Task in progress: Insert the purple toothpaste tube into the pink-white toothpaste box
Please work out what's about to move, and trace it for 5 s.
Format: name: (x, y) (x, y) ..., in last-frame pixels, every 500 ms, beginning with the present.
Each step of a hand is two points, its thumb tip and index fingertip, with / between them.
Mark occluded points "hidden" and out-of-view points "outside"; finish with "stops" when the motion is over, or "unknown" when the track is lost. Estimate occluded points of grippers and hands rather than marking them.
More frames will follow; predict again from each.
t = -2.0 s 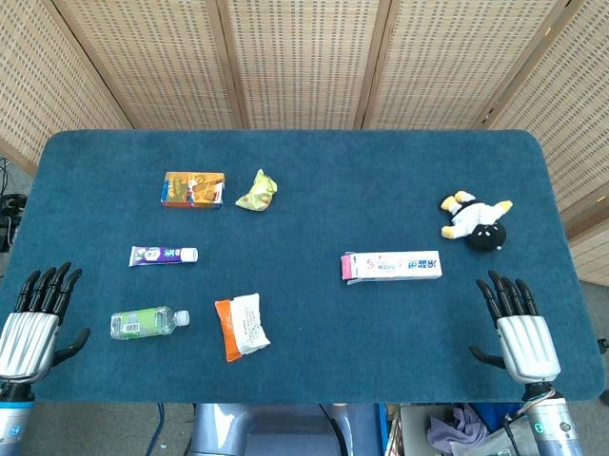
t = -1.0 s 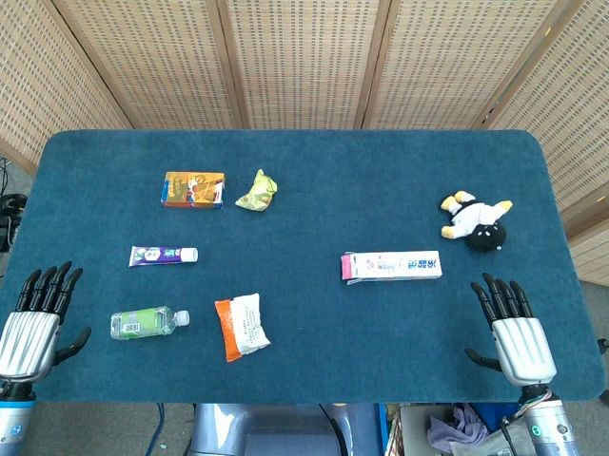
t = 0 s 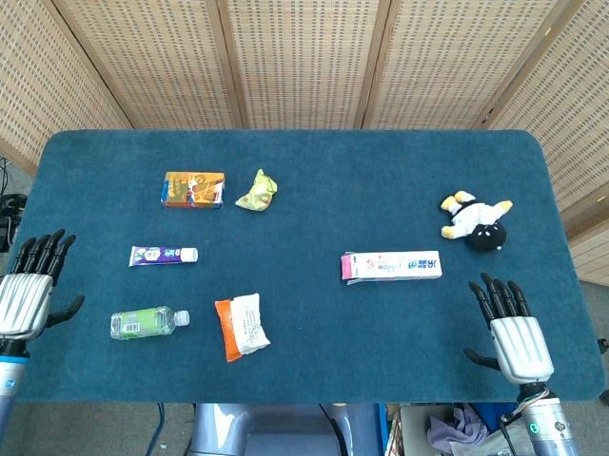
purple toothpaste tube: (164, 256) (164, 256) (164, 256) (164, 256) (164, 256) (164, 256) (165, 257) (170, 248) (170, 228) stops
left robot hand: (83, 296)/(75, 236) (91, 277)/(93, 224) (103, 270)/(109, 230) (117, 268)/(125, 234) (131, 267)/(138, 234) (143, 268)/(149, 238) (147, 270)/(151, 245) (154, 259)/(157, 238) (153, 244)/(151, 223) stops
right robot hand: (465, 350)/(470, 282) (464, 350)/(469, 283) (463, 350)/(467, 283) (464, 349)/(468, 283) (465, 349)/(469, 283) (464, 349)/(469, 282) (465, 348)/(470, 281) (465, 347)/(471, 280) (464, 348)/(469, 281) (450, 339)/(451, 272) (424, 318)/(417, 254)

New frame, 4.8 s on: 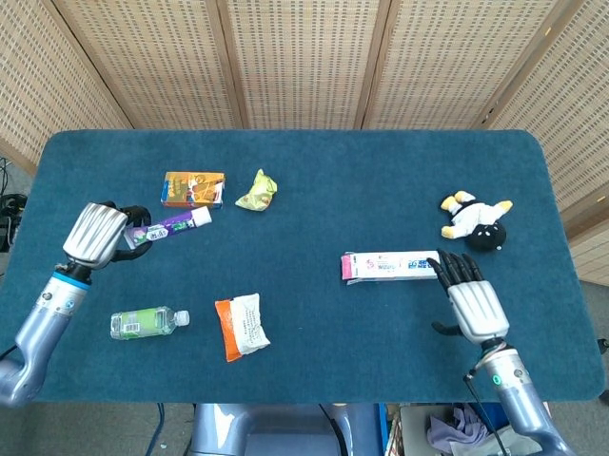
purple toothpaste tube: (168, 227) (167, 229) (168, 232) (170, 236) (170, 237) (176, 241) (193, 253) (207, 261) (219, 268) (233, 273) (243, 276)
pink-white toothpaste box: (391, 266) (391, 266) (391, 266) (392, 268) (390, 273) (381, 276) (361, 274) (351, 271) (347, 269) stops
left robot hand: (150, 243)/(148, 223) (149, 245)/(147, 225) (150, 248)/(148, 228) (152, 250)/(150, 231) (152, 251)/(151, 232) (158, 255)/(157, 236) (174, 266)/(174, 247) (187, 273)/(189, 253) (199, 280)/(203, 260) (212, 284)/(216, 264) (223, 286)/(226, 266)
right robot hand: (433, 324)/(427, 258) (410, 309)/(402, 247) (396, 297)/(388, 240) (398, 294)/(393, 246) (395, 294)/(396, 256) (382, 292)/(386, 259) (360, 292)/(366, 258) (349, 289)/(356, 254) (346, 287)/(352, 253) (343, 288)/(349, 253) (340, 290)/(346, 254)

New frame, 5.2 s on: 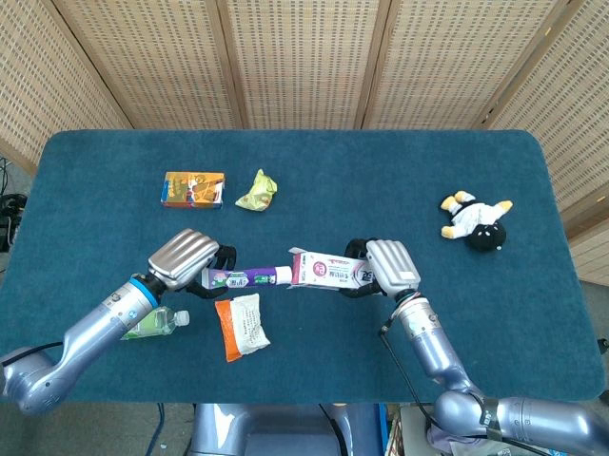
purple toothpaste tube: (246, 277) (242, 276) (247, 275) (253, 275) (258, 277) (269, 278) (287, 278) (300, 269) hidden hidden hidden
pink-white toothpaste box: (345, 272) (345, 270) (341, 272) (341, 274) (337, 276) (330, 277) (332, 277) (332, 274) (361, 265) (405, 275) (436, 293)
left robot hand: (226, 288)/(230, 268) (223, 287)/(226, 267) (228, 286)/(231, 266) (233, 287)/(236, 267) (239, 288)/(242, 268) (250, 290)/(253, 270) (266, 289)/(271, 268) (262, 282)/(292, 237) (243, 282)/(271, 235) (201, 286)/(223, 237) (163, 298)/(178, 247)
right robot hand: (340, 291)/(345, 255) (343, 289)/(348, 254) (339, 290)/(345, 255) (336, 292)/(342, 257) (333, 295)/(339, 259) (329, 296)/(334, 260) (328, 296)/(334, 260) (332, 294)/(339, 256) (357, 285)/(367, 249) (403, 293)/(415, 260) (439, 311)/(450, 280)

